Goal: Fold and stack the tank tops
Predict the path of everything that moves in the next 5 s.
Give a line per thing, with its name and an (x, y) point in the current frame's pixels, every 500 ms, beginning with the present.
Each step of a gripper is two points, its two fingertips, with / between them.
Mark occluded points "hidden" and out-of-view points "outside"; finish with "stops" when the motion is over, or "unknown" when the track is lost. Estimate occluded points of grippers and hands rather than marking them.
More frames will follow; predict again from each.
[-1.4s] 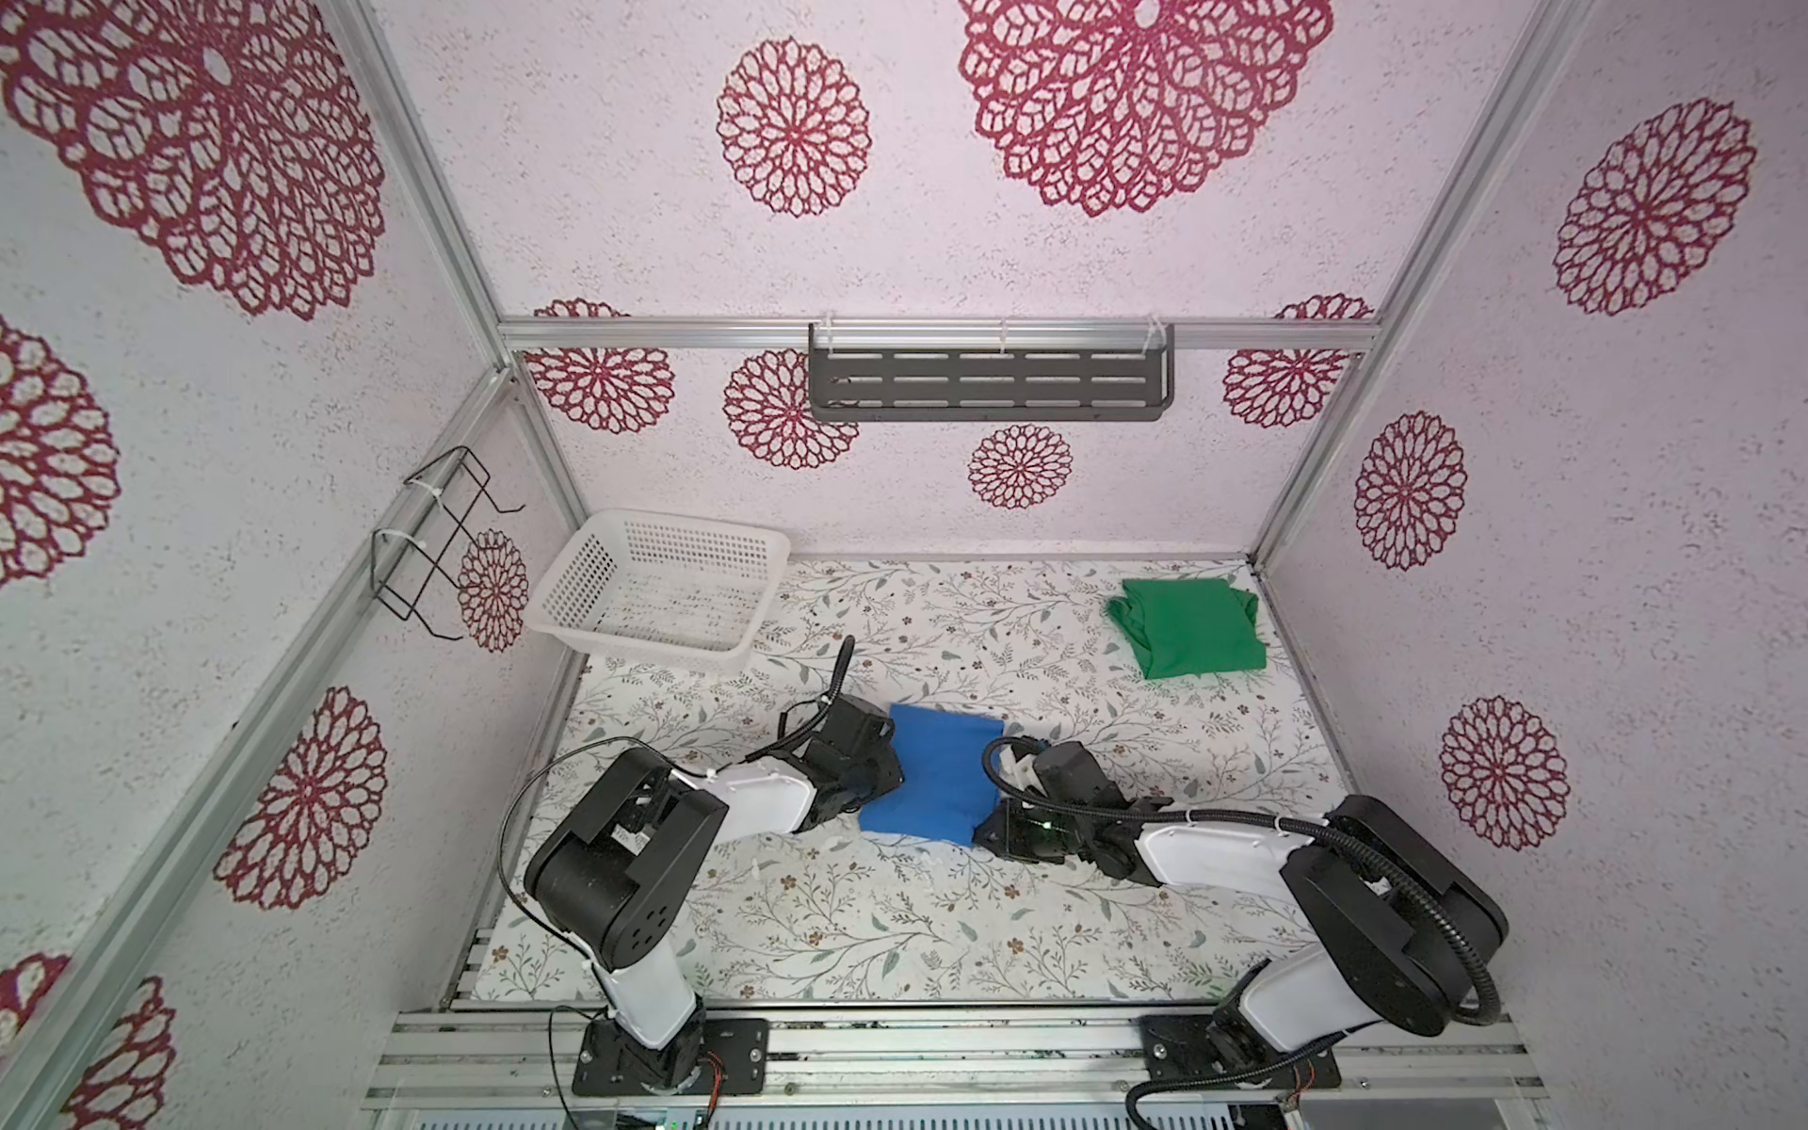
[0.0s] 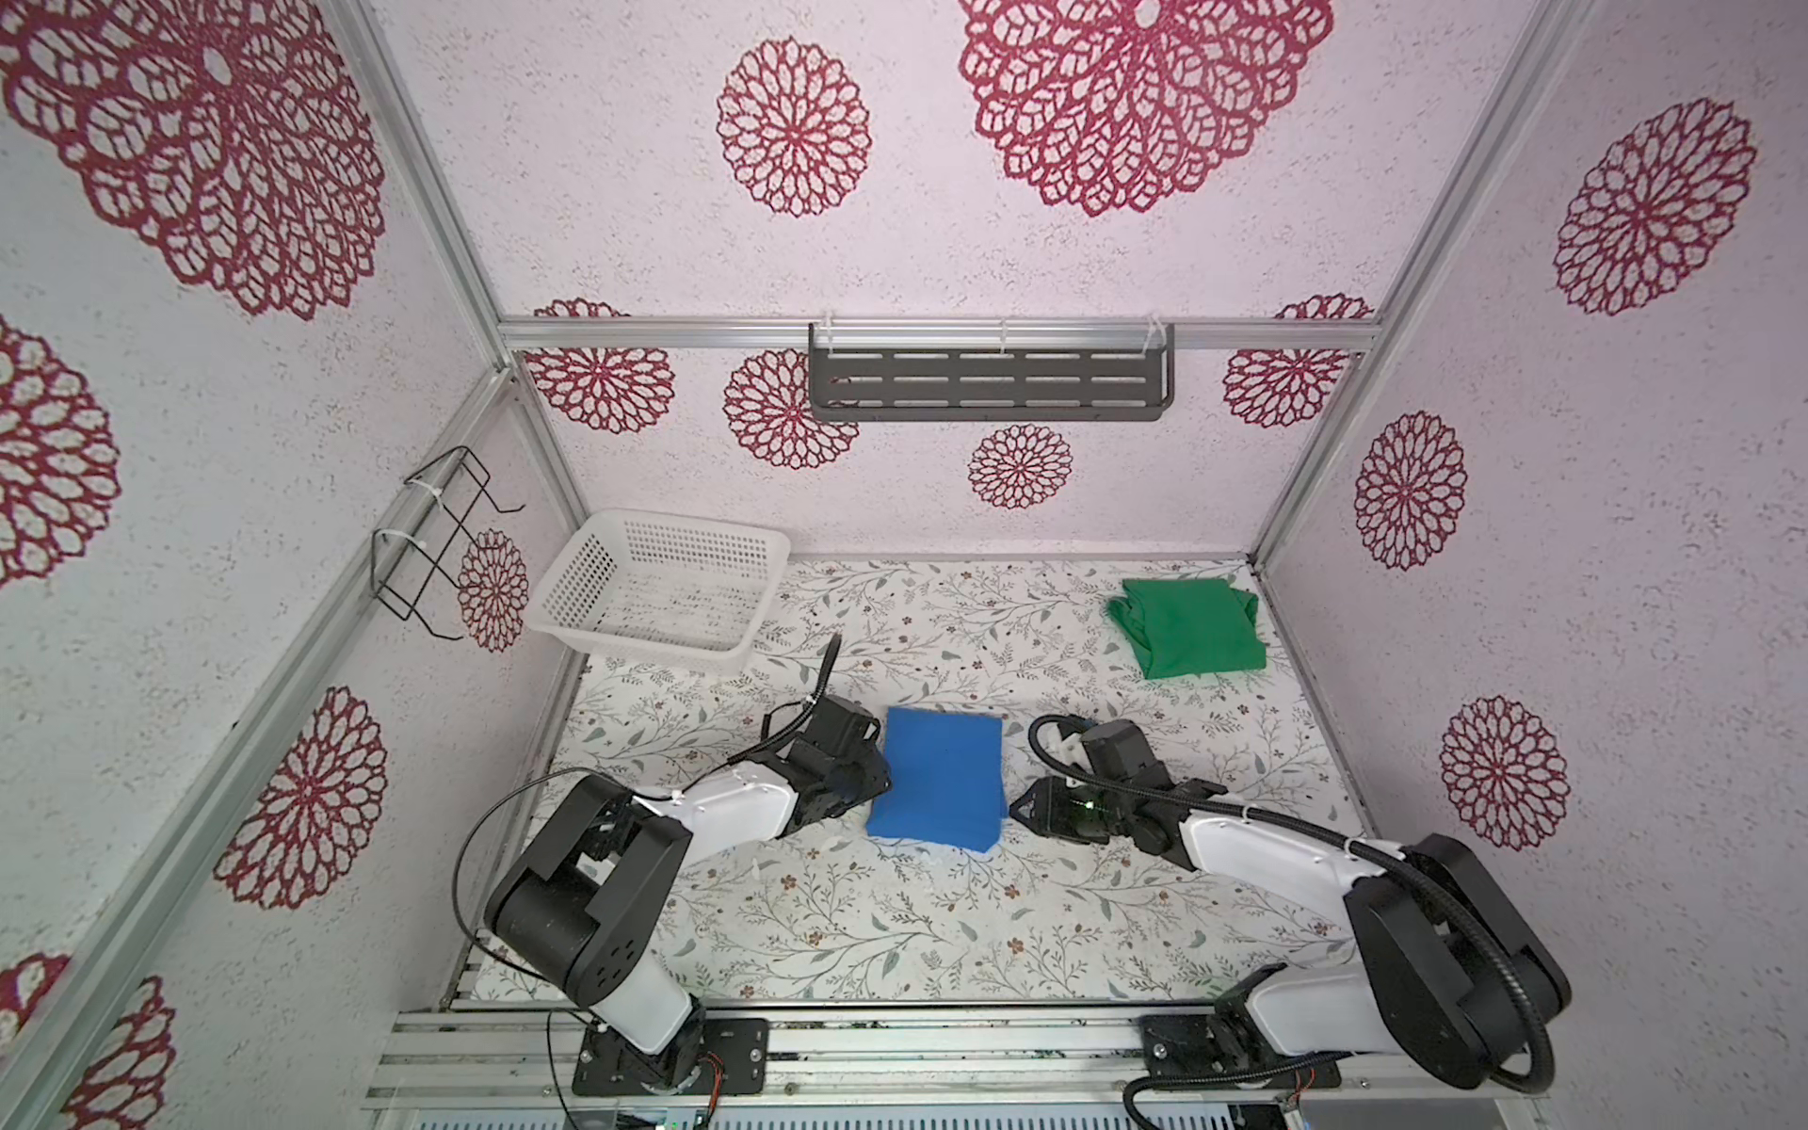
folded blue tank top: (938, 777) (938, 777) (946, 780) (941, 785) (961, 728) (1032, 658) (1107, 624) (1176, 603) (1191, 618) stops
robot's left gripper: (861, 780)/(886, 768) (852, 764)/(902, 738) (896, 774)/(910, 766) (897, 778)/(900, 776) (927, 700)/(930, 699) (993, 621)/(995, 620) (1072, 585)/(1074, 584) (1084, 574)/(1110, 560) (968, 566)/(1007, 543) (789, 568)/(854, 550) (606, 699)/(683, 668)
robot's right gripper: (1011, 812)/(1030, 817) (1001, 768)/(1036, 781) (979, 766)/(1012, 781) (968, 775)/(975, 778) (987, 726)/(989, 727) (1066, 639)/(1068, 639) (1144, 605)/(1146, 606) (1201, 574)/(1203, 575) (1214, 613)/(1223, 618) (1223, 604)/(1278, 622) (1136, 724)/(1205, 725)

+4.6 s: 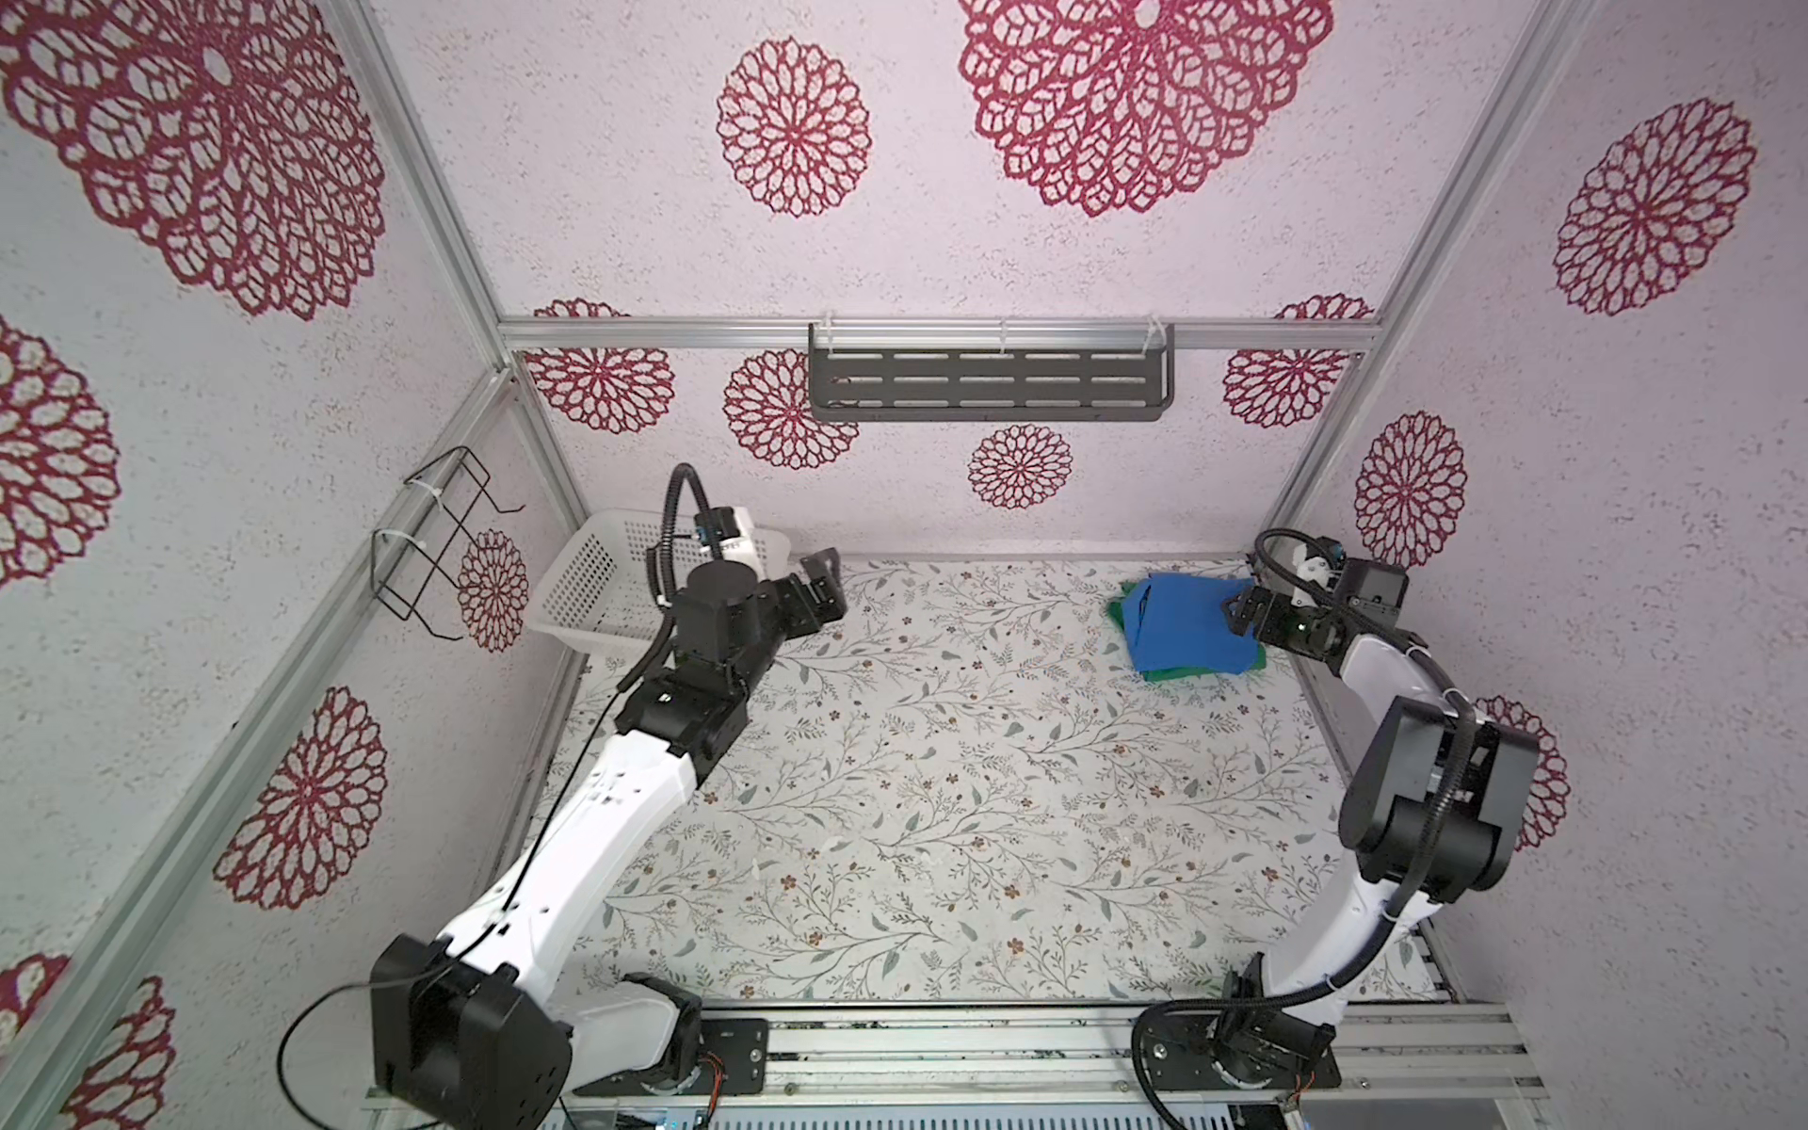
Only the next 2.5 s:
robot's left gripper: (772, 573)/(839, 554) (599, 708)/(676, 676) (599, 741)/(667, 715) (615, 719)/(681, 696) stops
robot's right gripper: (1224, 603)/(1281, 621) (1132, 730)/(1202, 729) (1132, 725)/(1204, 723) (1169, 724)/(1242, 733) stops

